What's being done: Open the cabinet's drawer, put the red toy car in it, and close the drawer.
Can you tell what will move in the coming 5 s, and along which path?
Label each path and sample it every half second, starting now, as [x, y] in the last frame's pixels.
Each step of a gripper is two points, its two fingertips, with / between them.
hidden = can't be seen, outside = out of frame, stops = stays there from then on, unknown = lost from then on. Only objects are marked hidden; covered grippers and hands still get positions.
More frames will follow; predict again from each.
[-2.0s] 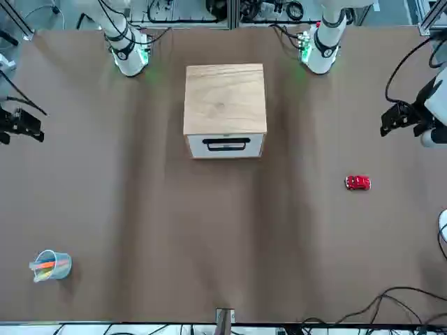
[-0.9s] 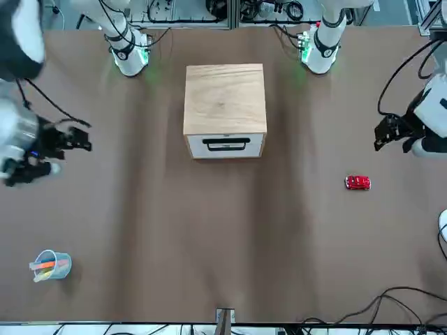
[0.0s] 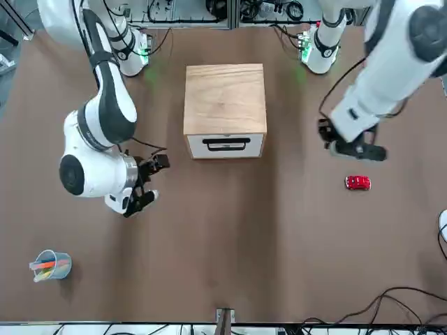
left gripper: [168, 158]/[169, 167] [184, 165]/[175, 184] [190, 163]/[186, 182] [197, 154]/[194, 172] [203, 147]/[202, 164] [206, 147]/[204, 163] [209, 147]/[207, 162] [209, 144]/[208, 159] [209, 141]/[209, 156] [209, 137]/[210, 153] [209, 137]/[210, 152]
right gripper: [320, 128]/[326, 145] [270, 130]/[274, 143] [253, 130]/[256, 143] [247, 128]/[250, 142] [243, 127]/[246, 140] [241, 124]/[244, 138] stops

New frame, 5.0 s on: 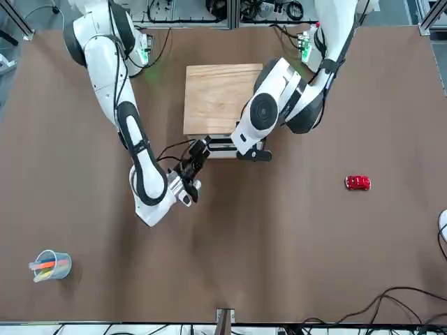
white-fronted wooden drawer with black handle: [226, 124] [226, 124] [226, 124] [226, 124] [226, 125] [226, 125] [226, 127] [226, 129] [226, 132] [226, 135] [226, 138]
left gripper: [209, 137]/[210, 152] [210, 137]/[210, 151] [211, 137]/[211, 148] [212, 140]/[213, 146] [212, 142]/[214, 146] [213, 144]/[214, 148] [213, 146]/[214, 150] [214, 148]/[214, 152] [214, 152]/[214, 155] [214, 156]/[214, 159] [213, 160]/[214, 164]

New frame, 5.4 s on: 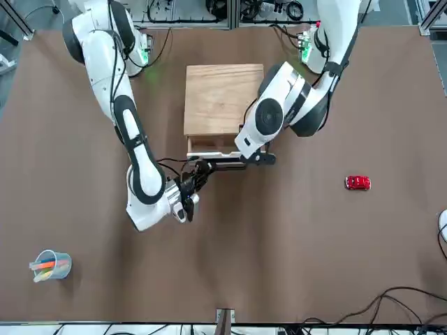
white-fronted wooden drawer with black handle: [226, 140] [226, 144] [226, 149] [226, 152] [226, 155] stops
left gripper: [213, 163]/[214, 167] [213, 167]/[214, 172] [213, 172]/[214, 177] [214, 176]/[215, 180] [215, 179]/[215, 184] [216, 182]/[217, 187] [216, 182]/[216, 191] [211, 184]/[212, 197] [202, 186]/[197, 200] [169, 186]/[161, 197] [134, 180]/[127, 188]
right gripper: [241, 126]/[244, 139] [241, 126]/[244, 139] [241, 126]/[244, 139] [241, 126]/[244, 139] [241, 126]/[244, 139] [241, 126]/[244, 139] [241, 126]/[244, 139] [241, 126]/[244, 139] [241, 127]/[245, 140] [264, 142]/[268, 152] [306, 164]/[310, 173]

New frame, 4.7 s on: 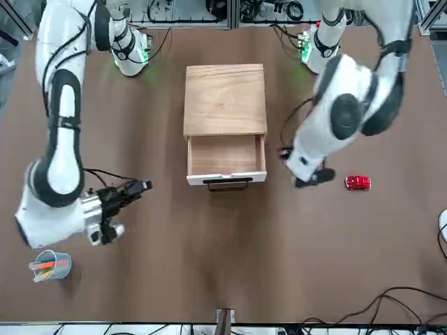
red toy car: [358, 183] [358, 183] [358, 183] [358, 183] [358, 183] [358, 183] [358, 183] [357, 183] [331, 178] [288, 167] [261, 160]
left gripper: [152, 184]/[142, 195] [122, 177]/[117, 184] [91, 173]/[91, 178] [76, 172]/[77, 178] [67, 165]/[67, 172] [61, 149]/[60, 156] [56, 140]/[54, 148] [49, 136]/[46, 144] [47, 134]/[45, 142] [48, 135]/[46, 143] [51, 136]/[49, 144]
right gripper: [279, 151]/[283, 160] [324, 173]/[328, 181] [359, 175]/[366, 183] [368, 168]/[373, 187] [367, 165]/[370, 191] [361, 169]/[363, 192] [357, 173]/[359, 192] [355, 176]/[357, 190] [330, 171]/[331, 187] [288, 160]/[290, 176] [262, 152]/[263, 168]

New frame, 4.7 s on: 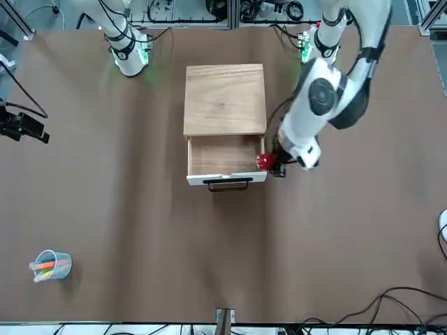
red toy car: [270, 162] [256, 159] [242, 156] [236, 155] [237, 157] stops
left gripper: [50, 135]/[47, 144] [51, 136]/[49, 144] [53, 136]/[51, 144] [53, 136]/[52, 144] [57, 136]/[55, 145] [74, 137]/[74, 146] [92, 138]/[92, 147] [124, 150]/[124, 160] [161, 178]/[161, 188] [181, 184]/[181, 195] [198, 184]/[195, 195]
right gripper: [270, 154]/[272, 170] [256, 151]/[257, 167] [242, 148]/[243, 164] [237, 147]/[238, 164] [240, 149]/[241, 168] [254, 154]/[255, 172] [268, 158]/[269, 177] [291, 164]/[295, 175] [313, 158]/[317, 167] [344, 143]/[347, 152] [378, 127]/[381, 135]

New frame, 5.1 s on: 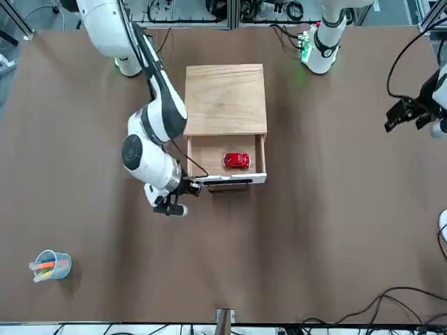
white-fronted wooden drawer with black handle: [226, 158] [226, 158] [226, 158] [225, 156] [225, 153] [225, 151] [225, 146] [225, 141] [225, 136] [225, 132] [225, 126]
red toy car: [236, 161] [236, 160] [236, 159] [235, 157] [235, 155] [235, 152] [235, 147] [235, 142] [235, 137] [235, 133] hidden
left gripper: [201, 184]/[198, 195] [204, 181]/[202, 189] [207, 179]/[206, 183] [207, 175]/[206, 179] [207, 172]/[207, 177] [209, 170]/[208, 174] [210, 165]/[209, 169] [212, 159]/[211, 163] [213, 154]/[212, 158] [213, 149]/[212, 153] [213, 143]/[212, 147]

